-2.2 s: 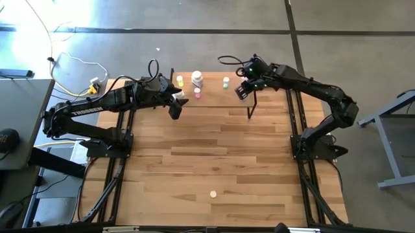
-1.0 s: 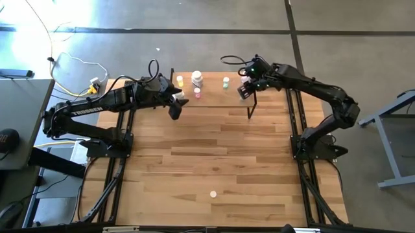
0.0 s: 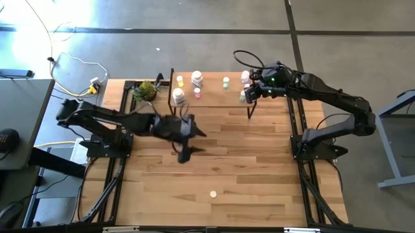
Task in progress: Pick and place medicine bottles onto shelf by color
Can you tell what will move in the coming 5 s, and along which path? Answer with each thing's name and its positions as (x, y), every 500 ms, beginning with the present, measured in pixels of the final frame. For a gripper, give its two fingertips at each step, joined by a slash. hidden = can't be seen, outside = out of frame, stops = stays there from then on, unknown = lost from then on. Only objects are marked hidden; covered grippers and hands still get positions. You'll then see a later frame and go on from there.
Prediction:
small orange bottle with white cap: (213, 194) (213, 194) (213, 194) (213, 194) (213, 193) (215, 187) (215, 150) (215, 105) (211, 87) (213, 94) (214, 95)
robot's left gripper: (207, 135)/(206, 149) (214, 164)/(212, 177) (219, 180)/(216, 193) (219, 189)/(216, 201) (219, 189)/(217, 198) (219, 187)/(219, 192) (227, 159)/(227, 164) (221, 103)/(223, 108) (213, 82)/(216, 87) (217, 91)/(219, 95) (217, 91)/(219, 96)

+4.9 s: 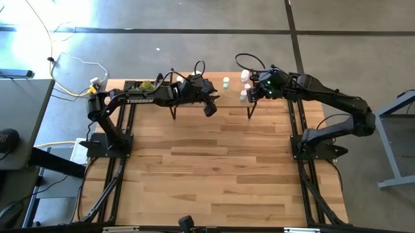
robot's left gripper: (217, 92)/(219, 96) (216, 88)/(220, 97) (216, 86)/(220, 97) (203, 122)/(205, 135) (176, 140)/(175, 152) (166, 141)/(164, 152) (167, 138)/(166, 149) stops
robot's right gripper: (251, 90)/(257, 88) (251, 90)/(257, 89) (246, 101)/(250, 98) (240, 123)/(242, 117) (238, 126)/(241, 119) (231, 111)/(234, 105) (268, 94)/(270, 88) (265, 118)/(266, 113) (260, 130)/(261, 126) stops

